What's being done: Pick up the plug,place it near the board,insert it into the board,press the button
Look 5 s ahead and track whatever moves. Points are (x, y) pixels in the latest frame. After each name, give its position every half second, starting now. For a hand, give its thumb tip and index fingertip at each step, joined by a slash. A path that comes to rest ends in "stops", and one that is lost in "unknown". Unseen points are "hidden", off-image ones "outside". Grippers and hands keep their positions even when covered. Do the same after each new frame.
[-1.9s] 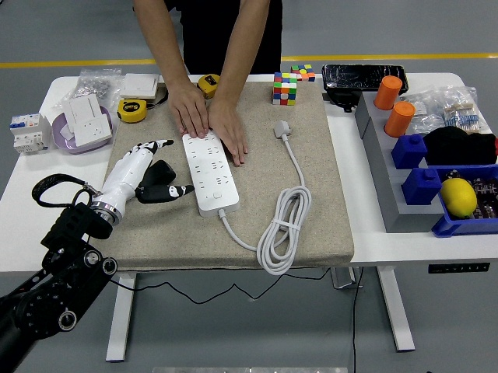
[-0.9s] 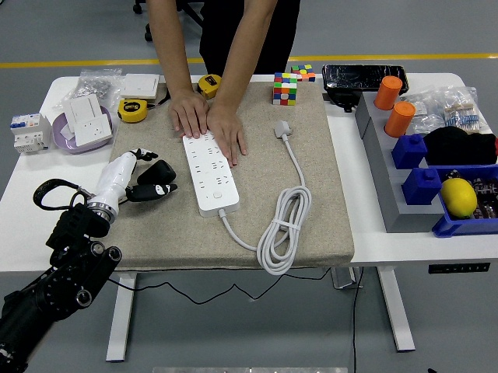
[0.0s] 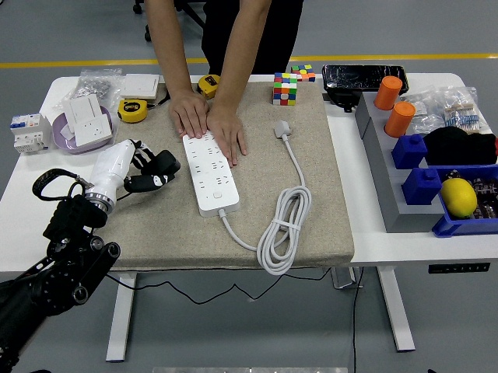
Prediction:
black power adapter plug: (161, 166) (188, 152) (186, 161) (187, 165) (186, 168) (181, 167) stops
left robot hand: (174, 176)/(155, 159) (197, 166)/(184, 140) (195, 174)/(184, 148) (195, 178)/(185, 152) (193, 180)/(183, 154) (188, 179)/(179, 153) (188, 180)/(179, 153) (187, 182)/(181, 152) (186, 186)/(184, 143) (196, 156)/(177, 114) (159, 131)/(156, 119)

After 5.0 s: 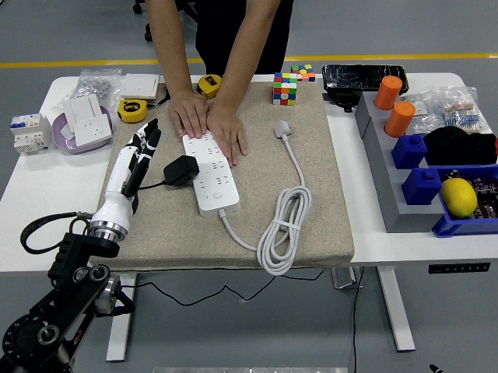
left robot hand: (159, 131)/(156, 119) (181, 162)/(169, 148) (208, 166)/(191, 152) (221, 175)/(202, 154) (231, 184)/(209, 157) (235, 190)/(211, 157) (223, 187)/(197, 156) (220, 186)/(192, 155) (226, 186)/(197, 153) (224, 188)/(196, 154) (225, 191)/(198, 157)

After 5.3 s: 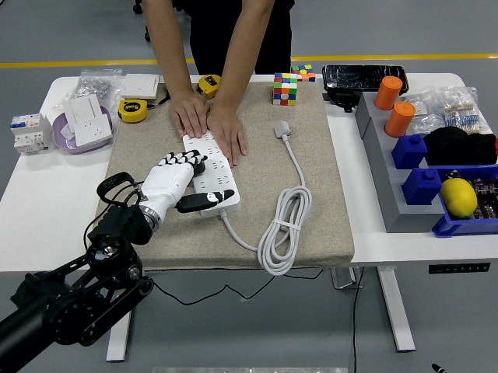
left robot hand: (233, 192)/(207, 157) (233, 192)/(207, 158) (241, 193)/(216, 158) (252, 189)/(227, 151) (260, 195)/(242, 154) (224, 212)/(229, 185) (213, 212)/(222, 190) (210, 214)/(219, 194) (208, 213)/(219, 192) (200, 186)/(207, 166) (153, 139)/(148, 111)

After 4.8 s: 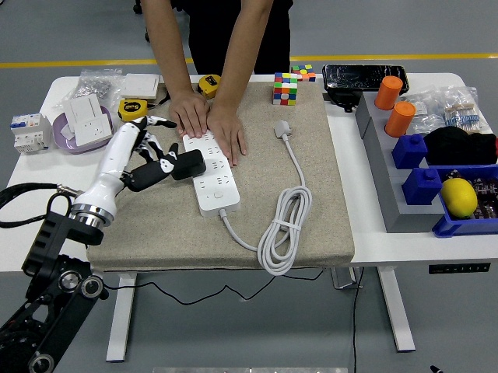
left robot hand: (176, 145)/(176, 125) (120, 130)/(107, 91) (143, 116)/(117, 96) (213, 197)/(209, 138) (204, 207)/(213, 173) (207, 216)/(218, 186) (208, 221)/(219, 191) (208, 226)/(219, 195) (212, 215)/(223, 185) (225, 153)/(230, 129) (201, 113)/(186, 87)

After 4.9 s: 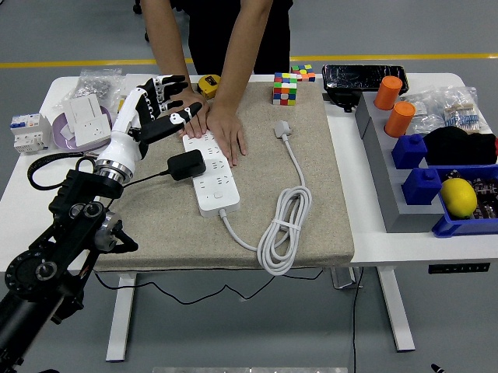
black power adapter plug: (187, 165) (187, 165) (187, 165) (186, 164) (175, 153) (164, 161) (156, 177) stops
left robot hand: (200, 104)/(184, 78) (207, 151)/(193, 124) (203, 171)/(192, 148) (200, 172)/(189, 150) (189, 161)/(177, 137) (178, 168)/(166, 145) (170, 172)/(155, 152) (151, 129)/(135, 111) (80, 95)/(94, 78) (109, 146)/(104, 135) (146, 186)/(127, 155)
human hand on the left: (206, 113)/(205, 133) (206, 113)/(205, 133) (206, 113)/(205, 133) (206, 113)/(203, 133) (206, 113)/(204, 133) (196, 60)/(194, 74) (190, 11)/(187, 13) outside outside outside outside
human hand on the right: (212, 134)/(231, 167) (212, 134)/(231, 167) (212, 134)/(231, 167) (212, 134)/(230, 167) (212, 134)/(231, 167) (249, 58)/(261, 78) outside outside outside outside outside

